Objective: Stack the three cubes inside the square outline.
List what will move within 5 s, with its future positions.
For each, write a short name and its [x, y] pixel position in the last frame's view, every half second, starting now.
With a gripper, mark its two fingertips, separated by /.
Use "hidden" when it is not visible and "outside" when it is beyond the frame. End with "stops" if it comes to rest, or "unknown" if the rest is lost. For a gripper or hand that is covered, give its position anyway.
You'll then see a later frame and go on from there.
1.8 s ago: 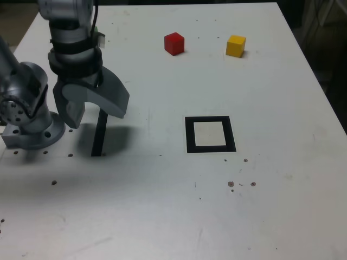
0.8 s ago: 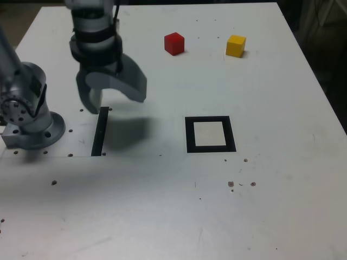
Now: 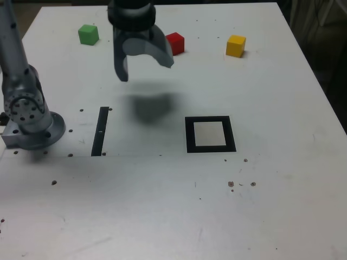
gripper: [169, 75]/[127, 74] [184, 59]/[144, 56] [192, 49]/[156, 46] [196, 41]/[162, 39] [194, 37]/[161, 35] [185, 31]/[156, 33] [188, 32]/[159, 34] [187, 44]/[161, 45] [186, 48]/[164, 48] [179, 49]/[168, 49] [180, 49]/[168, 49]

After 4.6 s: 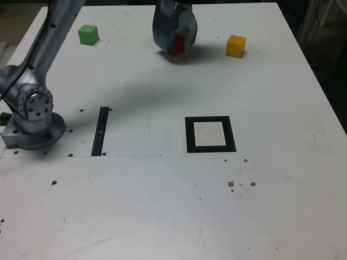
red cube: [175, 44] [173, 45] [174, 48] [176, 62] [181, 80] [188, 96] [197, 112] [204, 125] [209, 128] stops
gripper: [179, 49]/[168, 49] [180, 49]/[169, 49] [182, 51]/[169, 51] [184, 66]/[168, 66] [189, 87]/[171, 86] [198, 106]/[179, 104] [211, 124]/[191, 121] [213, 134]/[194, 131] [243, 138]/[198, 129] [236, 133]/[190, 125] [236, 97]/[190, 92]

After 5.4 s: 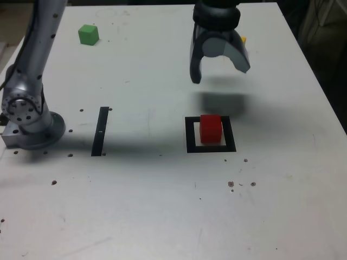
yellow cube: [236, 46] [236, 46] [236, 46] [236, 46] [236, 46] [236, 46] [236, 46] [232, 46] [229, 47] [222, 48] [213, 51]
gripper: [243, 82]/[200, 77] [248, 65]/[208, 59] [254, 54]/[217, 48] [256, 51]/[220, 44] [256, 53]/[222, 41] [256, 59]/[225, 48] [241, 54]/[228, 49] [242, 54]/[228, 49] [239, 55]/[225, 50] [237, 52]/[222, 48] [229, 55]/[213, 52]

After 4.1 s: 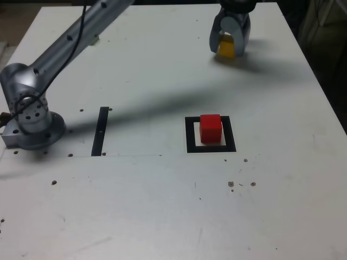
yellow cube: [228, 47] [220, 49] [212, 51] [203, 54] [203, 69] [202, 84] [203, 94] [207, 104] [210, 110] [212, 112] [212, 113]
gripper: [238, 54]/[224, 49] [236, 53]/[220, 49] [227, 56]/[210, 52] [216, 63]/[198, 60] [216, 79]/[197, 77] [214, 94]/[194, 92] [213, 103]/[193, 101] [217, 114]/[197, 113] [219, 121]/[199, 119] [245, 122]/[200, 118] [245, 123]/[198, 118]

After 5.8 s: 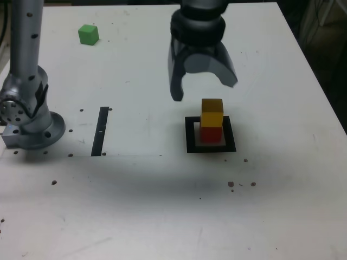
gripper: [228, 96]/[181, 93] [197, 73]/[154, 71] [181, 57]/[139, 55] [162, 43]/[122, 40] [140, 30]/[102, 28] [124, 24]/[88, 20] [112, 18]/[76, 13] [104, 17]/[68, 10] [111, 22]/[75, 14] [113, 29]/[78, 21] [118, 30]/[83, 24]

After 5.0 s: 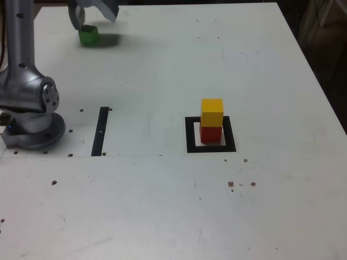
green cube: [88, 35] [88, 35] [88, 35] [92, 35] [90, 35] [88, 36] [101, 35] [114, 35] [127, 37] [138, 43] [151, 45]
gripper: [118, 30]/[83, 24] [106, 26]/[71, 19] [107, 32]/[72, 27] [112, 38]/[84, 34] [96, 38]/[82, 35] [97, 37]/[83, 35] [102, 36]/[88, 34] [121, 32]/[106, 30] [138, 40]/[123, 37] [150, 48]/[134, 44] [163, 50]/[146, 46]

